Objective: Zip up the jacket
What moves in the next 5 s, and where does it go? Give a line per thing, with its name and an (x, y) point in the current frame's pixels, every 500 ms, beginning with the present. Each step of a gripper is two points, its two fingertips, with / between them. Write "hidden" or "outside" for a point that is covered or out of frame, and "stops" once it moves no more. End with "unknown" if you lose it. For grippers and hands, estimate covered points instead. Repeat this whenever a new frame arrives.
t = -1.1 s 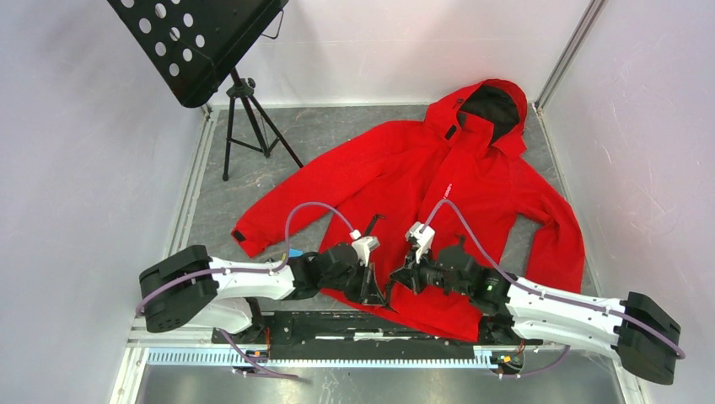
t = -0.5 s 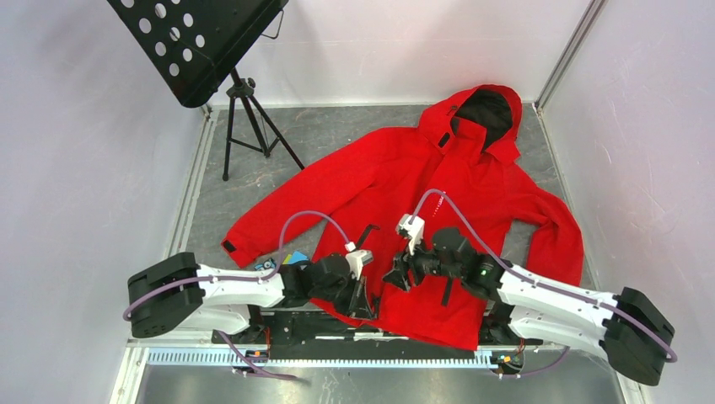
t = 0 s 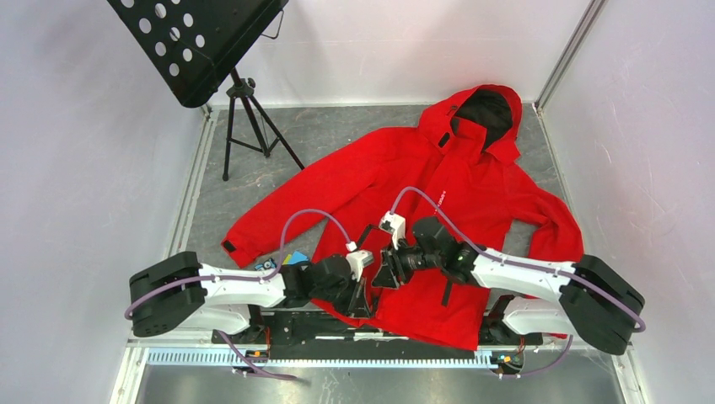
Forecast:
robot's left gripper: (370, 315)/(370, 315) (372, 315)/(372, 315) (372, 314)/(372, 314) (371, 313)/(371, 313) (371, 313)/(371, 313) (371, 313)/(371, 313) (355, 292)/(377, 294) (364, 287)/(376, 272) (378, 282)/(382, 271) (377, 279)/(380, 271) (377, 278)/(377, 276)
robot's right gripper: (373, 282)/(378, 276) (377, 291)/(382, 287) (375, 296)/(378, 293) (373, 299)/(374, 298) (372, 299)/(373, 297) (371, 295)/(371, 295) (379, 277)/(379, 277) (381, 265)/(381, 265) stops

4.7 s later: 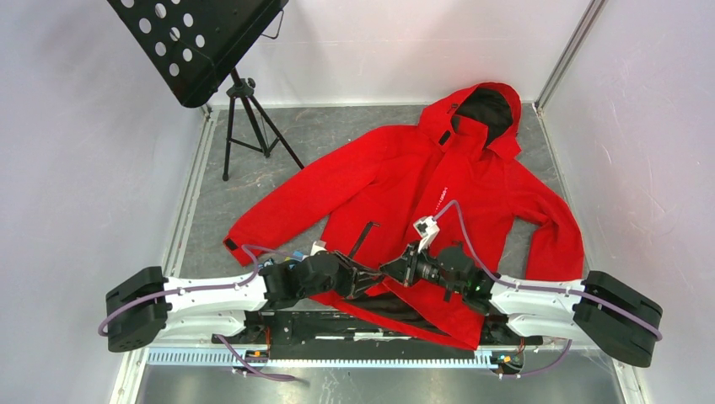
robot's left gripper: (377, 278)/(379, 272) (375, 279)/(375, 279) (370, 281)/(370, 281) (374, 282)/(374, 282) (380, 290)/(380, 290) (377, 289)/(377, 289) (372, 299)/(372, 299) (378, 295)/(378, 295) (360, 321)/(385, 303) (336, 270)/(359, 258) (310, 168)/(336, 188)
robot's right gripper: (380, 266)/(380, 266) (378, 266)/(378, 266) (373, 269)/(373, 269) (402, 254)/(402, 254) (436, 203)/(436, 203) (449, 161)/(449, 161) (455, 123)/(455, 123) (453, 101)/(453, 101) (466, 113)/(493, 117) (454, 155)/(486, 147) (549, 143)/(598, 138)

